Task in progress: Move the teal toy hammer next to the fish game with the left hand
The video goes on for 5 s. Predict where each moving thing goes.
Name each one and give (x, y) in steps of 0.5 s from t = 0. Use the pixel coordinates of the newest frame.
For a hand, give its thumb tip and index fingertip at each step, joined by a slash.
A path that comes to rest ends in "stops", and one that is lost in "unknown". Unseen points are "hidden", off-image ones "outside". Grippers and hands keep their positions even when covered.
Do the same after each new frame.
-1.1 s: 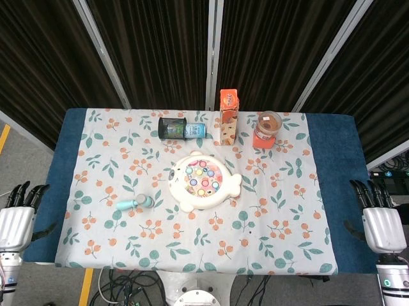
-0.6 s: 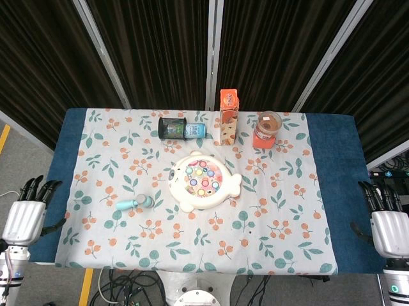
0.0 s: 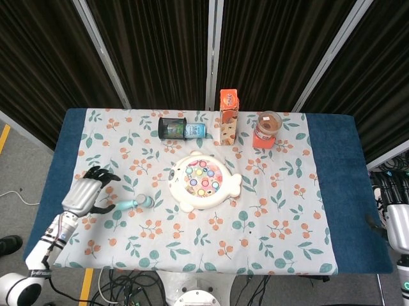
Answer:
teal toy hammer: (136, 203) (136, 203) (136, 203) (136, 203) (136, 203) (136, 203) (137, 199) (146, 183) (170, 166) (178, 166) (178, 166)
left robot hand: (115, 205)/(121, 180) (134, 209)/(139, 189) (134, 210)/(138, 191) (138, 209)/(137, 196) (139, 208)/(137, 196) (140, 206)/(136, 196) (141, 202)/(138, 192) (150, 186)/(147, 178) (174, 170)/(172, 161) (181, 169)/(181, 161) (182, 169)/(180, 161)
right robot hand: (366, 215)/(372, 173) (362, 213)/(371, 171) (360, 213)/(368, 171) (363, 209)/(371, 168) (364, 210)/(372, 169) (364, 211)/(372, 169) (365, 212)/(372, 171) (366, 216)/(373, 175) (368, 219)/(375, 179) stops

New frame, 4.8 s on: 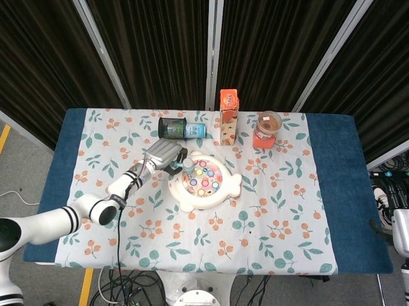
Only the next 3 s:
teal toy hammer: (178, 165) (178, 166) (161, 172) (148, 177) stops
left robot hand: (181, 169)/(180, 160) (182, 170)/(180, 162) (165, 176)/(162, 168) (153, 180)/(149, 173) (151, 181)/(155, 174) (148, 190)/(156, 170) (84, 193)/(82, 164)
right robot hand: (370, 220)/(378, 179) (370, 220)/(378, 179) (368, 220)/(376, 179) (367, 221)/(374, 179) (366, 221)/(374, 180) (366, 221)/(374, 180) (360, 221)/(369, 180)

